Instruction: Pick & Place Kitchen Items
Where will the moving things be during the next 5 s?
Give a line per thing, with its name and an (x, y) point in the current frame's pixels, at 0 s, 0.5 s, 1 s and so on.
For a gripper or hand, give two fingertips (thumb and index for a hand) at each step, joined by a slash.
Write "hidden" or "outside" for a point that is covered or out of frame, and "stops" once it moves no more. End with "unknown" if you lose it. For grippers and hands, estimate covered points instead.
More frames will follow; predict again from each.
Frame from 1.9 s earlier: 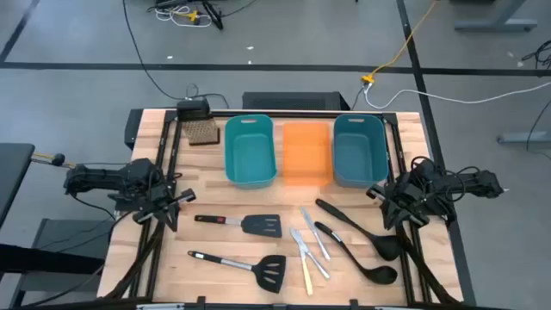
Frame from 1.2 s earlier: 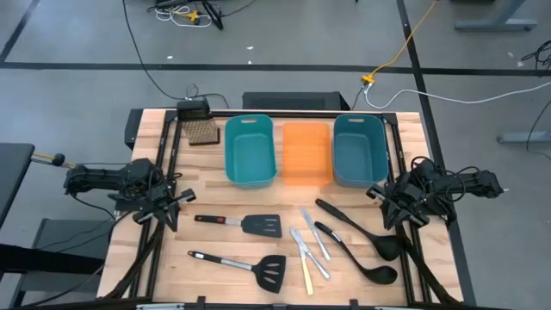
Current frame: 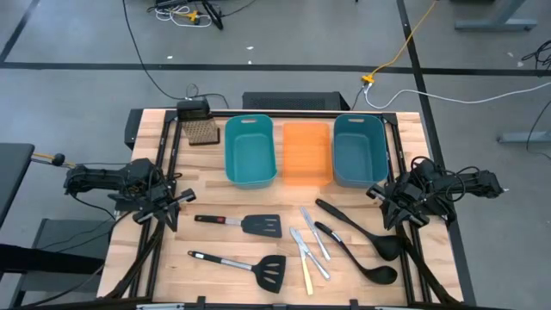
robot's left gripper: (176, 232)/(174, 232) (176, 231)/(174, 232) (176, 231)/(174, 232) (176, 231)/(174, 232) (176, 231)/(174, 232) (176, 231)/(175, 231) (180, 225)/(179, 226) (195, 204)/(194, 205) (206, 185)/(205, 186) (218, 179)/(218, 179) (215, 182)/(215, 188)
robot's right gripper: (390, 230)/(387, 228) (390, 230)/(387, 228) (390, 230)/(387, 228) (390, 230)/(387, 228) (390, 230)/(387, 228) (364, 204)/(363, 201) (351, 193)/(350, 190) (356, 190)/(355, 188) (354, 187)/(353, 185) (349, 178)/(349, 177) (349, 181)/(348, 179)

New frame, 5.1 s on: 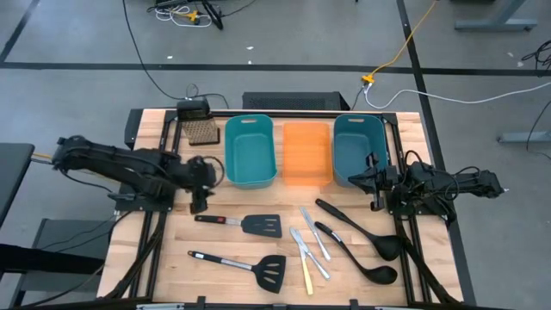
dark spatula with red-marked handle: (244, 224) (244, 224) (244, 224) (244, 225) (242, 220) (240, 213) (238, 207) (219, 184) (206, 172) (184, 150) (211, 100)
robot's left gripper: (214, 188)/(215, 196) (216, 204)/(215, 218) (218, 211)/(216, 224) (218, 211)/(217, 224) (218, 213)/(217, 223) (215, 216)/(214, 223) (215, 203)/(213, 210) (209, 183)/(207, 190) (211, 181)/(211, 188) (200, 153)/(202, 161) (195, 92)/(201, 99)

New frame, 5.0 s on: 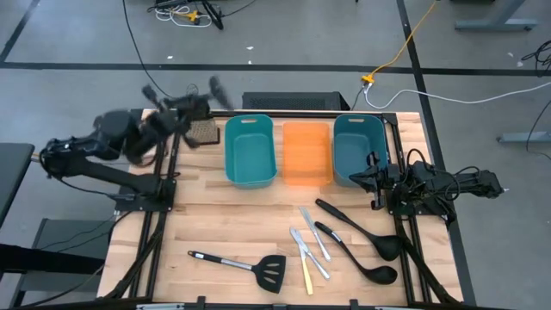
dark spatula with red-marked handle: (211, 100) (255, 76) (251, 99) (248, 123) (245, 143) (248, 152) (247, 155) (247, 152) stops
human hand: outside outside outside outside outside (200, 308)/(193, 303) (209, 306)/(200, 299) (217, 297)/(208, 293) (222, 298)/(208, 298) outside outside
robot's left gripper: (195, 92)/(201, 99) (219, 65)/(221, 72) (220, 67)/(218, 73) (229, 88)/(224, 92) (234, 106)/(228, 109) (239, 119)/(233, 122) (238, 124)/(233, 127) (239, 124)/(233, 126) (241, 113)/(232, 118) (227, 98)/(224, 103) (210, 140)/(210, 140)

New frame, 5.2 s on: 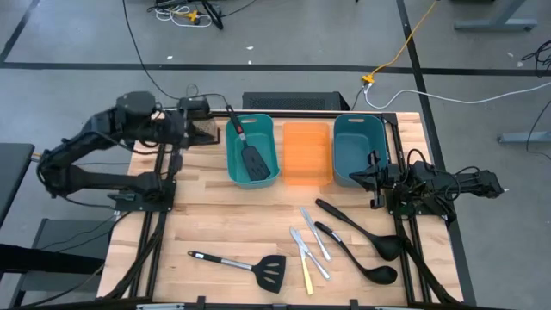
robot's left gripper: (215, 137)/(215, 137) (211, 142)/(211, 142) (209, 158)/(209, 158) (213, 160)/(213, 160) stops
robot's right gripper: (350, 177)/(350, 175) (350, 177)/(350, 175) (350, 177)/(350, 175) (350, 170)/(350, 169) (332, 198)/(332, 198) (308, 257)/(309, 256) (295, 288)/(299, 285) (297, 290)/(311, 287) (304, 285)/(317, 282) (304, 288)/(317, 285) (310, 286)/(315, 284)

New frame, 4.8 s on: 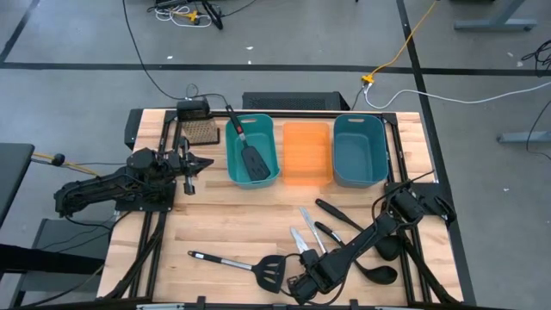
knife with pale yellow handle: (304, 262) (300, 259) (291, 250) (288, 240) (293, 223) (327, 192) (379, 151) (393, 135) (382, 134) (370, 133) (369, 81)
robot's left gripper: (214, 160)/(214, 161) (214, 160)/(214, 161) (214, 160)/(214, 161) (214, 160)/(214, 161) (214, 161)/(214, 161) (211, 156)/(211, 157) (210, 151)/(210, 151) stops
robot's right gripper: (310, 286)/(316, 284) (305, 282)/(310, 280) (296, 270)/(300, 268) (291, 254)/(294, 249) (286, 244)/(286, 235) (325, 167)/(325, 158) (371, 151)/(371, 143) (363, 160)/(364, 155) (355, 163)/(356, 158) (359, 141)/(362, 137) (365, 102)/(370, 99)

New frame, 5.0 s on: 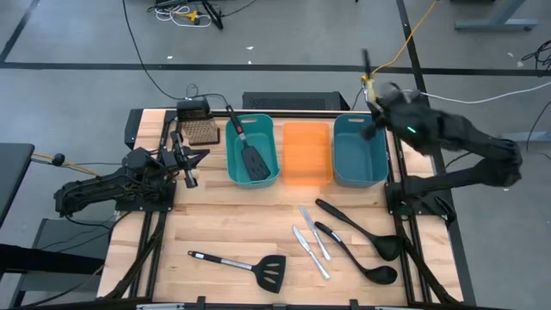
knife with pale yellow handle: (369, 81) (326, 90) (309, 118) (308, 137) (308, 150) (307, 154) stops
robot's right gripper: (365, 102)/(370, 99) (340, 108)/(344, 104) (322, 137)/(325, 134) (319, 155)/(322, 152) (312, 164)/(316, 161) (315, 172)/(319, 170) (314, 173)/(319, 169) (307, 144)/(313, 138) (341, 111)/(341, 110) (355, 142)/(355, 142) (346, 153)/(346, 153)

